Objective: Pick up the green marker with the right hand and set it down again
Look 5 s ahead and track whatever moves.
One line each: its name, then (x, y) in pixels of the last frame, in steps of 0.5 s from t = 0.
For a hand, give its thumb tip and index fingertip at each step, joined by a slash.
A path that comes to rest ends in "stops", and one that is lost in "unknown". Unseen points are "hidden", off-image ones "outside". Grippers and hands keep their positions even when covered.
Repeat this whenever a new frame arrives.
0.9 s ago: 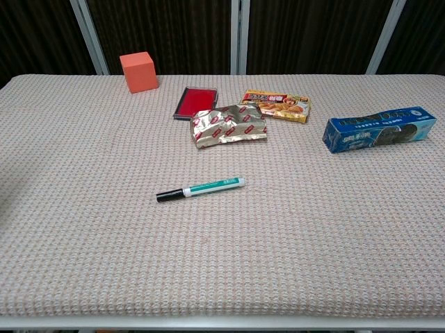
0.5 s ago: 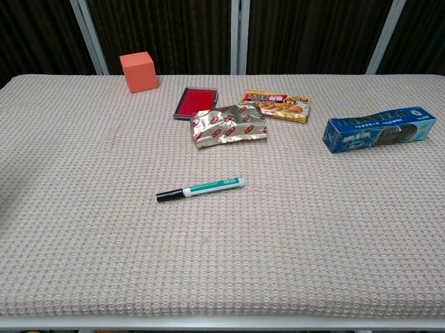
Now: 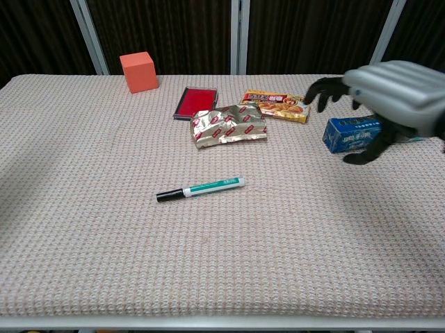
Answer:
green and white marker: (208, 188) (208, 188) (208, 188) (208, 188) (209, 187) (214, 175) (226, 129) (222, 103) (203, 97) stops
black marker cap: (170, 196) (170, 196) (170, 196) (170, 196) (171, 196) (178, 188) (187, 134) (182, 102) (162, 96) stops
left robot hand: outside outside outside outside outside outside (58, 103)/(69, 47) (105, 108)/(114, 60) (146, 115)/(152, 76) (152, 113)/(156, 80) (154, 114)/(156, 89)
right robot hand: (346, 160)/(307, 101) (252, 181)/(220, 153) (243, 194)/(218, 172) (230, 194)/(211, 177) (229, 191)/(213, 178) (233, 178)/(219, 165) (245, 138)/(234, 121) (242, 114)/(232, 95) (221, 109)/(213, 91) stops

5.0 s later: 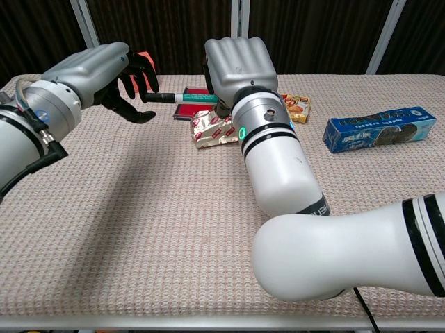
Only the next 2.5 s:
green and white marker: (201, 99) (197, 102) (206, 103) (246, 111) (269, 147) (275, 161)
black marker cap: (160, 98) (157, 101) (149, 101) (120, 106) (124, 143) (130, 164)
left robot hand: (154, 114)/(156, 89) (158, 109)/(157, 92) (152, 108)/(150, 95) (120, 113)/(118, 102) (124, 147)/(124, 132) (129, 160)/(133, 128)
right robot hand: (220, 111)/(211, 93) (216, 114)/(207, 96) (225, 115)/(216, 98) (264, 124)/(259, 110) (288, 158)/(283, 137) (298, 176)/(277, 117)

